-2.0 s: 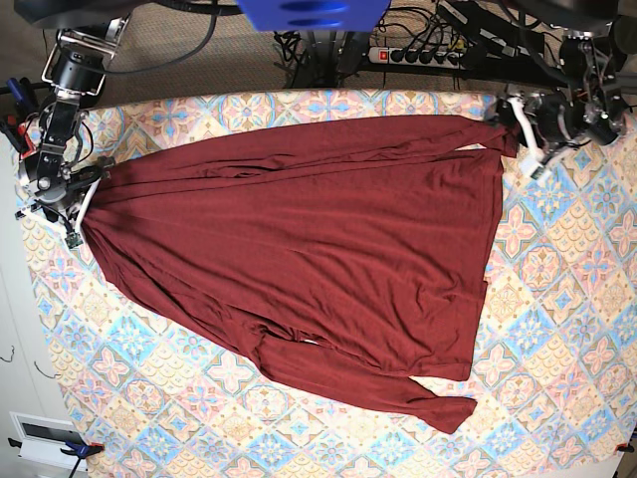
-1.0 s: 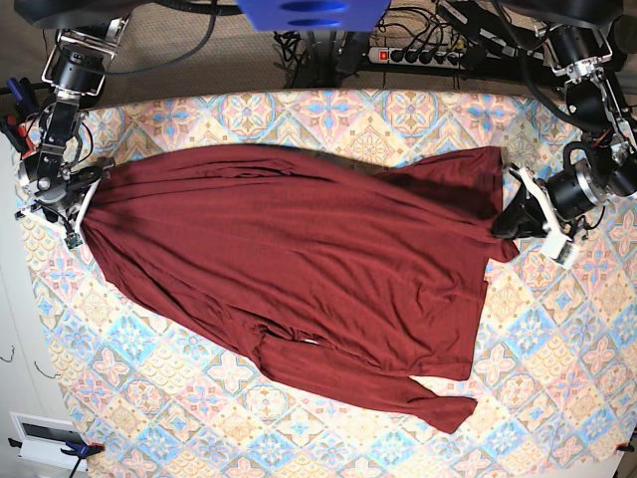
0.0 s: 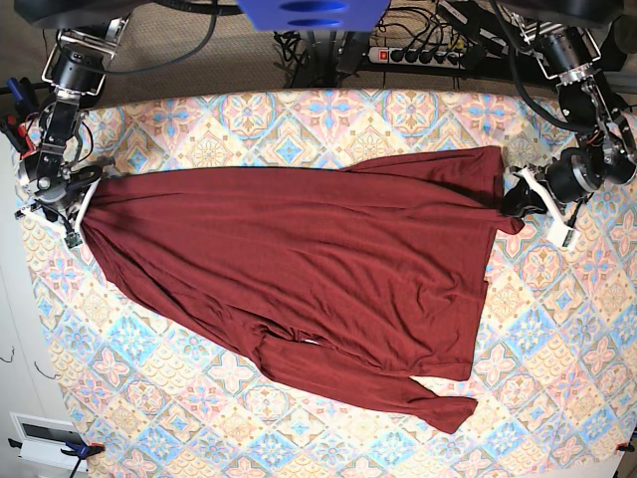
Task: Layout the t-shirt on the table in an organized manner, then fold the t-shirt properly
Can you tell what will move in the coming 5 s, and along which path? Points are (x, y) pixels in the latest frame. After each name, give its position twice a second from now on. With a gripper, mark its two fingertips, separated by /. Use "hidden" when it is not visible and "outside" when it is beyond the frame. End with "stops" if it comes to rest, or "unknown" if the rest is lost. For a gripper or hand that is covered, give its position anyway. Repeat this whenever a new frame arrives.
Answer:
dark red long-sleeved t-shirt: (321, 265) (322, 264) (322, 264) (322, 264) (320, 265) (321, 260) (325, 250) (323, 249) (317, 255) (314, 264) (314, 271)
robot's left gripper: (508, 202)/(506, 201) (512, 156)/(497, 148) (521, 161)/(499, 149) (492, 157)/(472, 148) (464, 155)/(462, 154) (517, 167)/(515, 166) (547, 154)/(545, 153) (553, 156)/(551, 155) (504, 212)/(503, 211) (487, 257)/(485, 256) (483, 266)/(481, 266)
robot's right gripper: (70, 203)/(67, 204) (70, 203)/(68, 204) (76, 201)/(73, 202) (75, 202)/(72, 203) (75, 202)/(72, 203) (76, 198)/(74, 199) (89, 176)/(87, 177) (86, 164)/(83, 166) (68, 196)/(65, 197) (75, 181)/(72, 182) (77, 197)/(74, 197)

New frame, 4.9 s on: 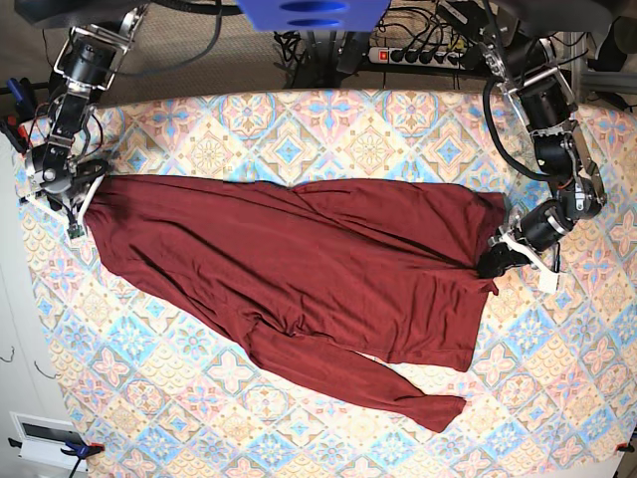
robot's left gripper: (483, 266)/(482, 266) (460, 235)/(458, 234) (518, 240)/(494, 226) (495, 242)/(472, 234) (473, 288)/(447, 287) (492, 324)/(463, 324) (475, 345)/(450, 353) (524, 269)/(494, 265) (536, 168)/(513, 180) (483, 196)/(466, 211) (457, 232)/(450, 241)
robot's right gripper: (75, 189)/(72, 190) (84, 190)/(67, 194) (78, 203)/(61, 208) (107, 242)/(89, 250) (124, 284)/(107, 294) (136, 300)/(119, 309) (139, 299)/(123, 307) (115, 269)/(99, 276) (112, 266)/(95, 273) stops

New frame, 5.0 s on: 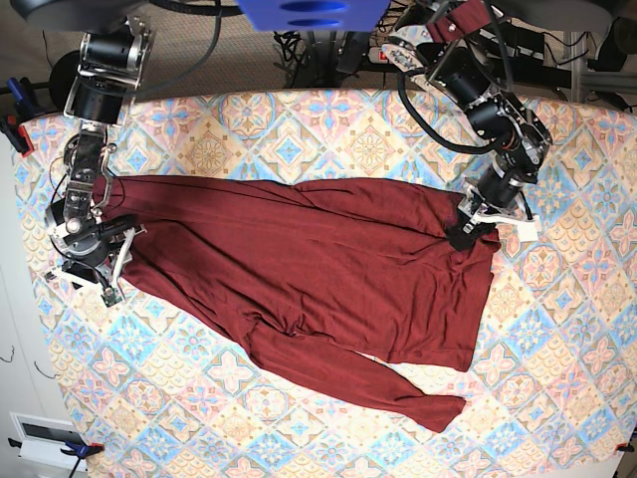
robot's left gripper: (457, 232)/(450, 241) (474, 230)/(473, 231) stops
robot's right gripper: (113, 263)/(96, 271) (86, 229)/(65, 228) (98, 185)/(83, 177) (113, 166)/(99, 158) (113, 167)/(110, 165) (109, 203)/(106, 202) (105, 191)/(89, 184) (113, 178)/(98, 170) (113, 176)/(98, 168) (114, 172)/(99, 163) (114, 167)/(112, 166)

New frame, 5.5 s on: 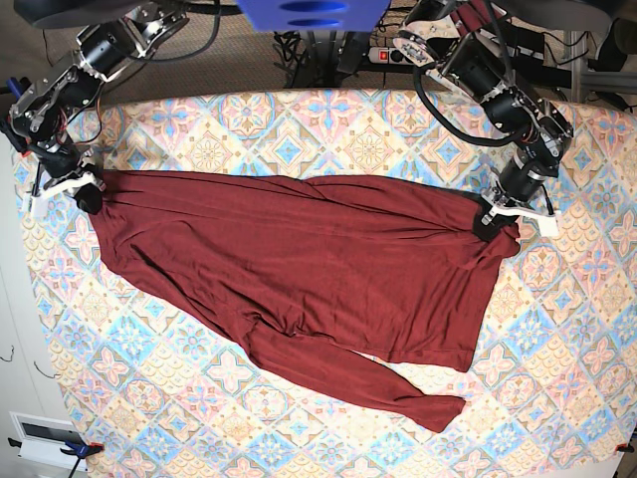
dark red long-sleeved t-shirt: (316, 270) (316, 270) (316, 270) (316, 270) (316, 271) (317, 270) (317, 269) (317, 269) (318, 268) (321, 260) (328, 235)
robot's left gripper: (476, 229)/(475, 230) (476, 225)/(475, 226) (476, 225)/(475, 226) (476, 225)/(475, 226) (476, 225)/(475, 226) (476, 225)/(475, 226) (476, 220)/(475, 221) (475, 220)/(474, 221) (475, 221)/(475, 221) (498, 203)/(497, 204) (514, 165)/(514, 165)
robot's right gripper: (103, 199)/(102, 198) (108, 196)/(98, 190) (103, 179)/(89, 170) (112, 177)/(100, 167) (111, 194)/(110, 193) (113, 220)/(112, 220) (121, 201)/(104, 194) (132, 184)/(114, 178) (154, 188)/(137, 182) (145, 178)/(143, 177) (135, 161)/(133, 161)

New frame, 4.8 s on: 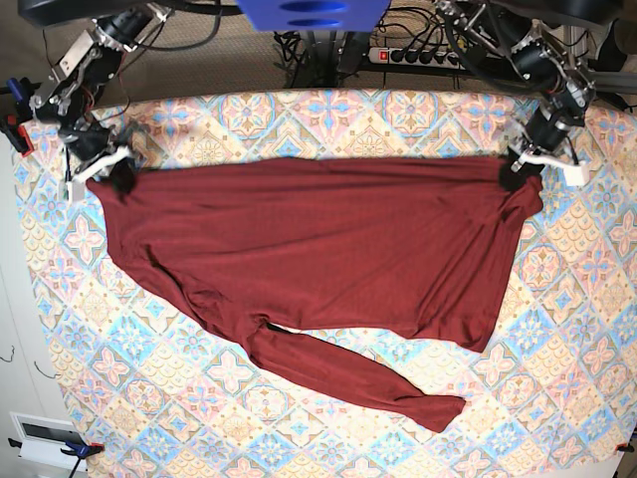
dark red long-sleeved t-shirt: (323, 251) (331, 225) (334, 215) stops
robot's left gripper: (505, 180)/(504, 181) (526, 144)/(526, 144) (532, 139)/(531, 140) (535, 128)/(529, 133) (557, 116)/(552, 122) (569, 110)/(561, 119) (601, 193)/(578, 206) (578, 293)/(549, 304) (532, 287)/(504, 296) (527, 280)/(499, 291) (494, 280)/(493, 281)
robot's right gripper: (132, 177)/(130, 177) (141, 146)/(139, 145) (143, 140)/(136, 139) (143, 140)/(132, 138) (128, 141)/(118, 138) (115, 139)/(104, 135) (111, 141)/(100, 137) (94, 182)/(82, 180) (117, 229)/(104, 229) (129, 248)/(116, 250) (144, 283)/(130, 288)

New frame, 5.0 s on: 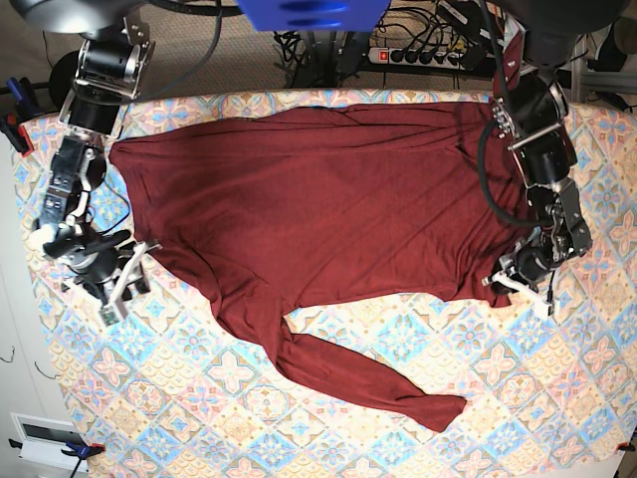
dark red long-sleeved t-shirt: (335, 213) (335, 211) (335, 211) (335, 211) (335, 212) (337, 212) (340, 206) (340, 196) (335, 187) (329, 180) (325, 177)
robot's left gripper: (494, 280)/(493, 281) (519, 272)/(517, 272) (521, 276)/(520, 277) (522, 276)/(520, 276) (522, 276)/(520, 276) (527, 268)/(525, 269) (571, 262)/(570, 262) (574, 224)/(572, 225) (582, 205)/(581, 205) (563, 182)/(562, 183) (549, 171)/(547, 171)
robot's right gripper: (144, 283)/(130, 288) (189, 283)/(177, 291) (203, 275)/(184, 287) (206, 268)/(187, 277) (198, 275)/(198, 275) (196, 287)/(195, 287) (174, 281)/(174, 282) (152, 250)/(151, 250) (136, 217)/(135, 217) (139, 198)/(139, 198) (140, 186)/(140, 186)

